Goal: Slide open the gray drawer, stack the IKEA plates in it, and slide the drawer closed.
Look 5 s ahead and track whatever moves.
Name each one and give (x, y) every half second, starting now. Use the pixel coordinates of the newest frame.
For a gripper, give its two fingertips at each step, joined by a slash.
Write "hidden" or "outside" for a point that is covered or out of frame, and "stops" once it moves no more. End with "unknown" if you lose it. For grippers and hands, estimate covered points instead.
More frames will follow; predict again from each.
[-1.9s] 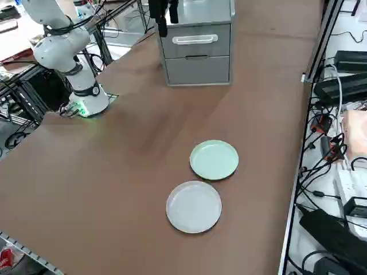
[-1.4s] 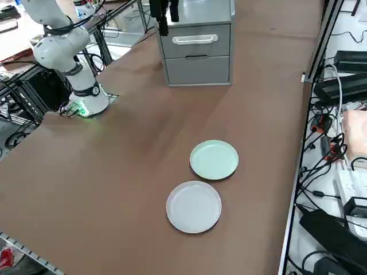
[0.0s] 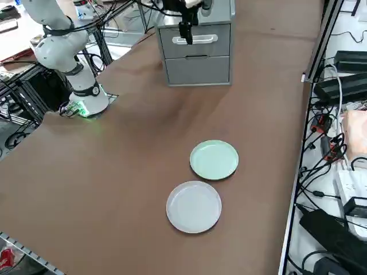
gray drawer with white handle: (196, 41) (196, 41) (196, 41) (196, 41) (196, 41) (196, 41) (196, 41) (195, 41) (195, 44) (194, 46) (194, 49)
gripper: (190, 43)/(196, 24) (194, 49)/(199, 31) (195, 51)/(199, 32) (197, 53)/(199, 34) (198, 54)/(198, 34) (198, 56)/(198, 36) (198, 55)/(198, 36) (198, 58)/(198, 39) (199, 59)/(198, 39) (199, 62)/(197, 43) (195, 75)/(192, 56)

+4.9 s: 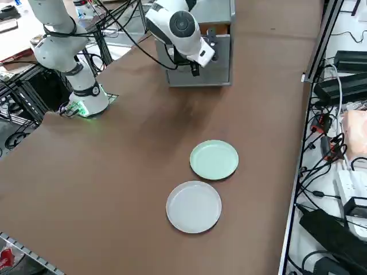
gray drawer with white handle: (194, 48) (193, 52) (192, 56) stops
gripper: (197, 72)/(194, 52) (193, 83)/(189, 63) (191, 89)/(187, 69) (192, 91)/(188, 70) (181, 105)/(187, 83) (182, 130)/(197, 113) (182, 155)/(199, 144) (183, 161)/(201, 151) (185, 167)/(202, 158) (187, 169)/(201, 162) (194, 168)/(195, 168)

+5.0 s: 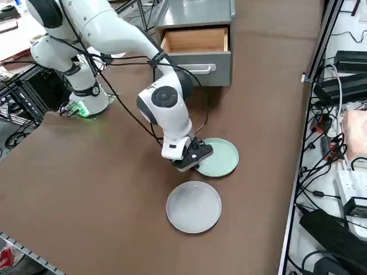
mint green plate: (214, 158) (211, 119) (207, 81) (201, 62) (193, 49) (188, 43) (192, 55) (195, 57) (197, 55) (195, 56) (194, 57)
gripper: (194, 168)/(195, 168) (195, 154)/(195, 154) (187, 96)/(187, 96) (180, 44)/(180, 44) (179, 34)/(179, 34) (180, 43)/(180, 43) (182, 48)/(186, 45) (186, 39)/(196, 30) (166, 71)/(179, 60) (163, 148)/(180, 133) (163, 193)/(183, 177)

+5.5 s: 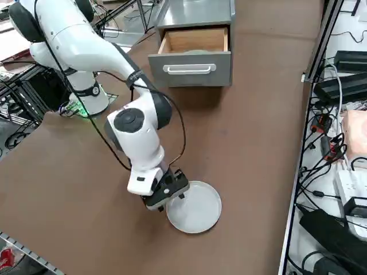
white plate: (194, 207) (194, 207) (193, 207) (190, 206) (191, 193) (199, 138) (200, 91) (194, 49) (191, 35) (192, 44) (193, 49)
gripper: (160, 210)/(181, 198) (158, 216)/(179, 205) (160, 219)/(179, 209) (167, 217)/(172, 215) (164, 217)/(164, 217) (178, 169)/(178, 169) (182, 81)/(182, 81) (181, 34)/(181, 34) (184, 42)/(184, 42) (186, 47)/(186, 47) (183, 50)/(189, 42)

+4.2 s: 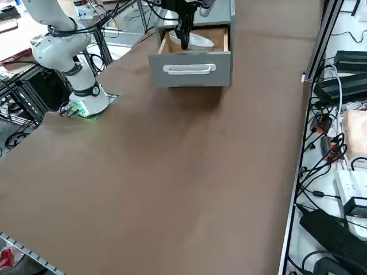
gray drawer with white handle: (192, 58) (192, 58) (192, 58) (192, 58) (192, 58) (192, 58) (192, 56) (193, 53) (193, 49) (194, 46) (195, 43)
white plate: (192, 41) (193, 46) (194, 51) (195, 56) (195, 56) (195, 56) (195, 54) (196, 49) hidden hidden hidden
gripper: (186, 46)/(186, 46) (185, 48)/(187, 45) (181, 49)/(190, 37) (170, 66)/(176, 54) (175, 78)/(177, 73) (190, 72)/(190, 71) (201, 62)/(201, 62) (204, 57)/(204, 57) (205, 47)/(205, 47) (205, 41)/(205, 41) (204, 37)/(204, 37)

